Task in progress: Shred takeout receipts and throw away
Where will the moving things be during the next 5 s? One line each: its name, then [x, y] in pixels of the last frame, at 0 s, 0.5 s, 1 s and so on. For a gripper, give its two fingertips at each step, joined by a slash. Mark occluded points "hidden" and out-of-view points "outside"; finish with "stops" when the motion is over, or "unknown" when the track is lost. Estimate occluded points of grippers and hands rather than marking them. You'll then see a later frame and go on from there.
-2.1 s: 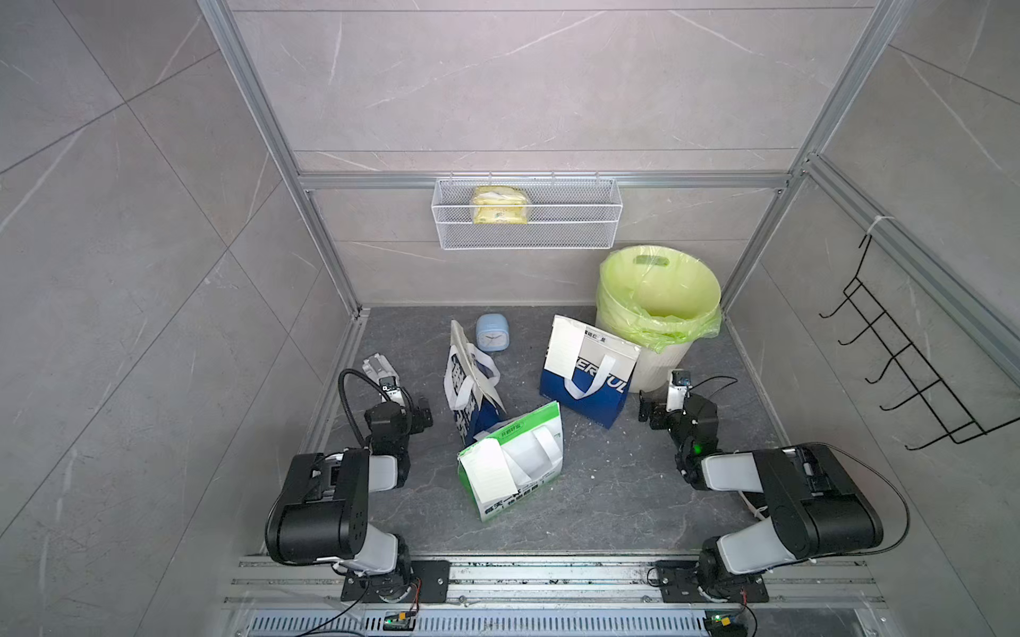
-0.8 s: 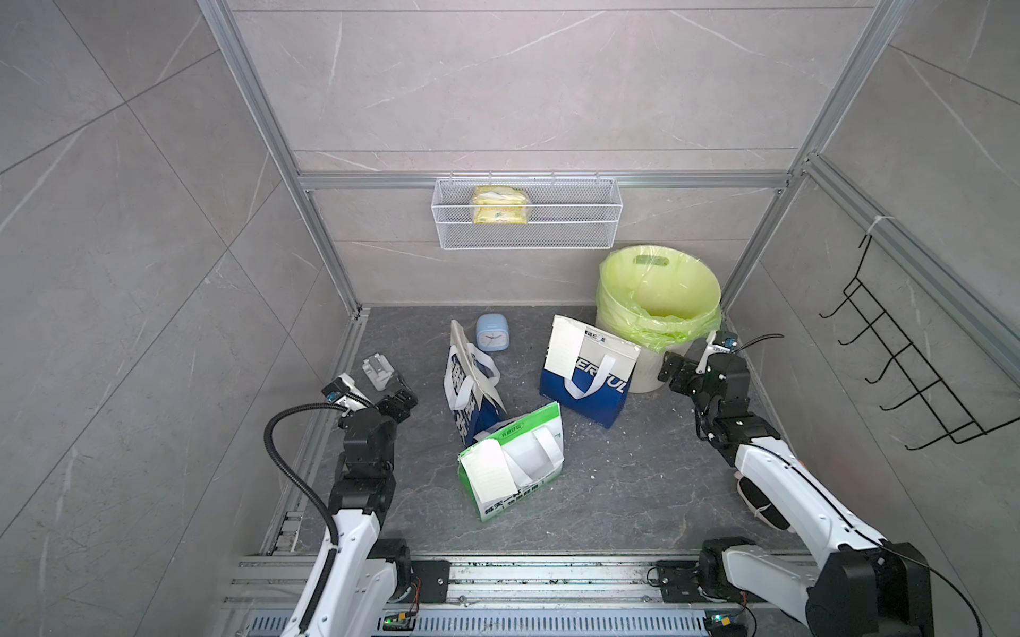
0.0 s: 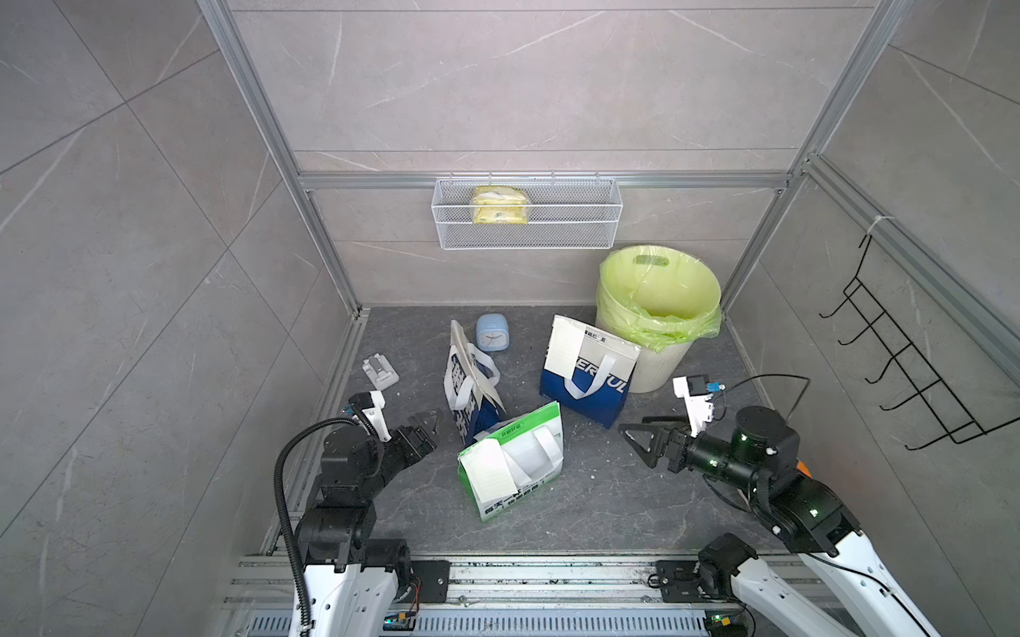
green and white takeout bag: [512, 460] [512, 454] [512, 447] [533, 438] stops
white paper receipt: [488, 473] [489, 466] [491, 459] [536, 449] [548, 447] [547, 445] [545, 443] [546, 439] [553, 435] [560, 431] [575, 425]
robot's left gripper: [415, 428]/[441, 412] [438, 417]/[461, 407] [466, 422]/[489, 419] [505, 424]/[531, 428] [518, 400]/[550, 403] [524, 392]/[537, 394] [530, 391]/[531, 391] [528, 390]/[529, 390] stops
robot's right gripper: [618, 427]/[641, 420] [541, 461]/[572, 443] [530, 420]/[564, 406] [543, 398]/[578, 389] [552, 405]/[586, 396] [555, 407]/[589, 398] [570, 425]/[594, 429] [558, 442]/[572, 455] [550, 443]/[556, 454] [566, 440]/[566, 440] [586, 431]/[586, 431]

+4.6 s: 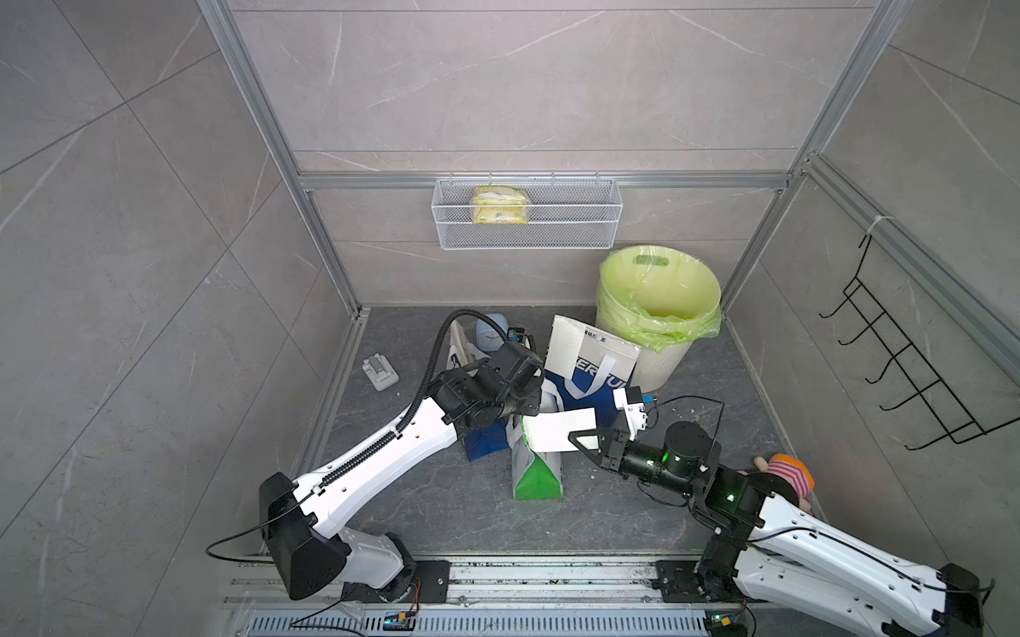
white paper receipt: [561, 430] [579, 424] [597, 408] [609, 384] [613, 383] [611, 393] [605, 389] [598, 389] [592, 394] stops
robot's left gripper: [525, 389]/[526, 389] [522, 387]/[523, 387] [515, 380]/[543, 385] [523, 347]/[562, 364] [564, 356]/[581, 404] [590, 360]/[598, 397] [595, 383]/[596, 383] [585, 378]/[585, 378] [578, 393]/[578, 394] [578, 401]/[578, 402] [572, 388]/[574, 409]
robot's right gripper: [569, 436]/[569, 436] [588, 431]/[588, 431] [618, 410]/[619, 410] [621, 388]/[622, 388] [627, 396]/[628, 396] [623, 402]/[623, 401] [609, 394]/[610, 393] [594, 421]/[620, 369] [596, 399]/[609, 361] [592, 398]/[595, 385] [600, 392]/[600, 392]

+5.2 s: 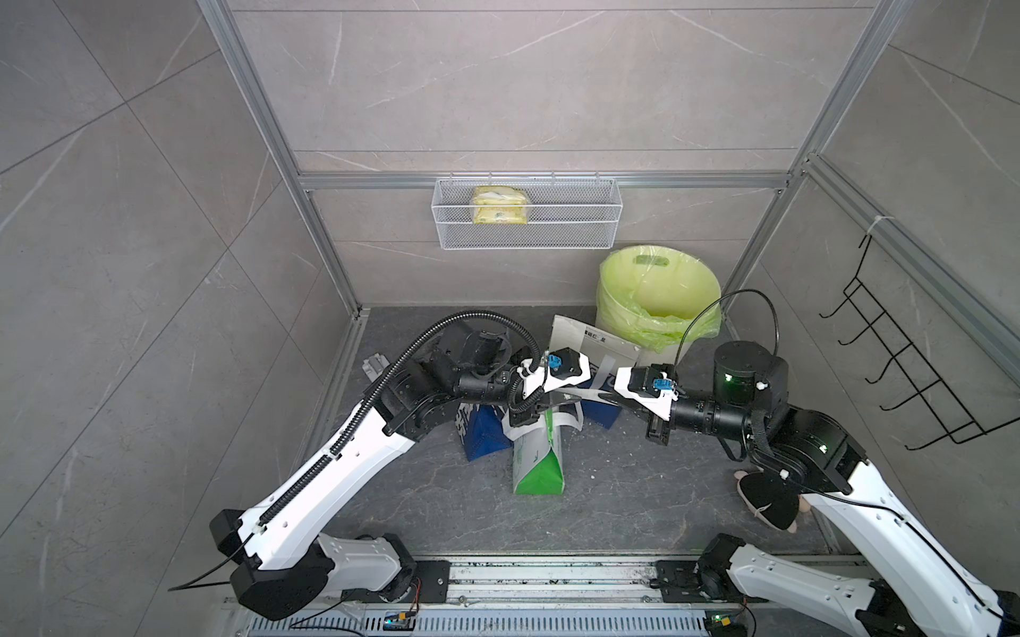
white paper receipt: [586, 395] [586, 394] [586, 395] [585, 398] [585, 405] [609, 396] [612, 404] [594, 386] [595, 368] stops
torn white receipt piece: hidden hidden hidden hidden hidden [564, 384] [564, 360] [576, 348] [582, 354] stops
robot's left gripper: [577, 386]/[579, 399] [584, 391]/[584, 392] [587, 393]/[587, 394] [584, 397]/[584, 397] [585, 399]/[585, 399] [585, 368]/[585, 369] [576, 336]/[576, 337] [586, 320]/[586, 320] [600, 335]/[600, 335] [604, 333]/[604, 334] [610, 337]/[610, 338]
robot's right gripper: [600, 394]/[600, 393] [596, 411]/[603, 377] [588, 397]/[590, 382] [590, 396]/[590, 392] [592, 395]/[592, 394] [605, 406]/[605, 406] [625, 409]/[625, 408] [603, 375]/[604, 375] [602, 350]/[603, 350] [598, 347]/[598, 346] [606, 351]/[606, 351]

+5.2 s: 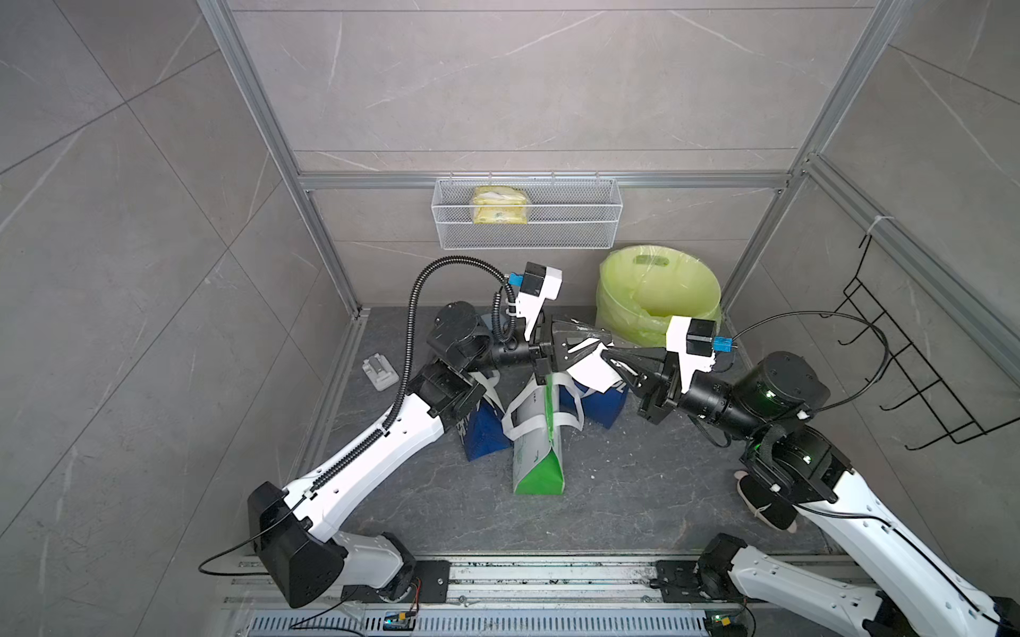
white paper receipt: [594, 368] [605, 376] [611, 395] [588, 378] [590, 374] [592, 374] [594, 375] [595, 375] [592, 372] [585, 369] [586, 364]
robot's left gripper: [611, 338]/[611, 339] [611, 335]/[611, 335] [582, 351]/[583, 350] [577, 340]/[578, 337] stops
robot's right gripper: [602, 351]/[602, 351] [620, 361]/[620, 361] [613, 370]/[613, 370] [599, 356]/[599, 356] [600, 354]/[600, 354] [602, 356]/[603, 356] [602, 353]/[602, 353] [607, 355]/[607, 355] [600, 353]/[601, 354] [596, 345]/[597, 346] [591, 341]/[613, 351]

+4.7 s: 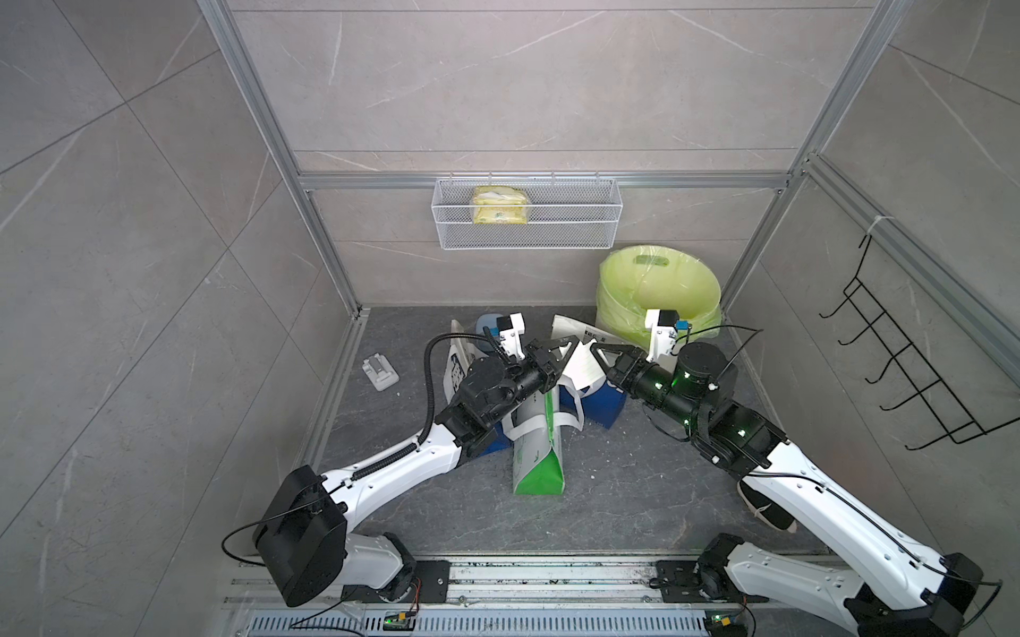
white paper receipt: [583, 368] [588, 361] [593, 358] [594, 360] [601, 373] [601, 380] [600, 384] [604, 385] [626, 385] [637, 390] [623, 358]
torn white receipt piece: [579, 365] [583, 360] [588, 357] [590, 358] [594, 371] [594, 377] [593, 381] [594, 381] [599, 362] [590, 338] [611, 332]
robot's left gripper: [578, 340]/[578, 340] [580, 334]/[580, 334] [591, 327]/[591, 327] [593, 331]/[598, 332] [590, 341]/[602, 358] [591, 351]/[602, 376] [600, 370]/[602, 377] [608, 371]/[608, 372] [615, 349]/[616, 349] [595, 318]/[596, 319] [618, 315]/[618, 315]
robot's right gripper: [592, 346]/[592, 347] [604, 346]/[628, 346] [598, 359]/[609, 349] [598, 351]/[598, 351] [604, 362]/[604, 361] [605, 372]/[605, 372] [605, 373]/[606, 373] [608, 372]/[608, 372] [623, 378]/[623, 378] [648, 378]/[649, 378] [620, 351]/[620, 350]

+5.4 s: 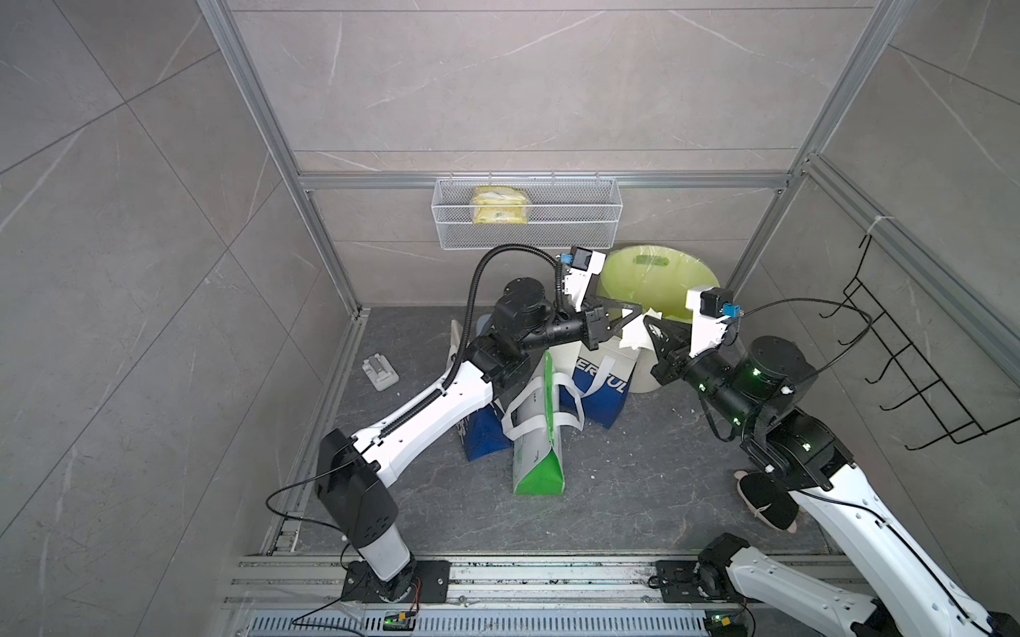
blue and white takeout bag: [478, 398] [478, 398] [478, 398] [478, 398] [478, 398] [478, 398] [478, 398] [478, 398] [473, 399] [463, 391] [461, 377]
white paper receipt: [641, 331] [671, 298] hidden hidden hidden hidden hidden hidden hidden hidden hidden
torn white receipt piece: [631, 326] [655, 303] [649, 299] hidden hidden hidden hidden hidden hidden hidden hidden
robot's left gripper: [640, 308]/[640, 308] [659, 283]/[659, 283] [650, 280]/[655, 281] [644, 276]/[667, 279] [603, 272]/[631, 276] [469, 309]/[502, 309] [440, 335]/[467, 330] [449, 339]/[460, 336] [451, 342]/[452, 342] [424, 339]/[425, 338] [417, 332]/[418, 332]
robot's right gripper: [646, 317]/[647, 317] [687, 282]/[687, 282] [687, 279]/[693, 280] [675, 275]/[700, 280] [685, 287]/[711, 294] [605, 352]/[626, 348] [537, 392]/[558, 378] [519, 395]/[539, 378] [505, 377]/[529, 370] [484, 379]/[508, 387] [470, 377]/[495, 395]

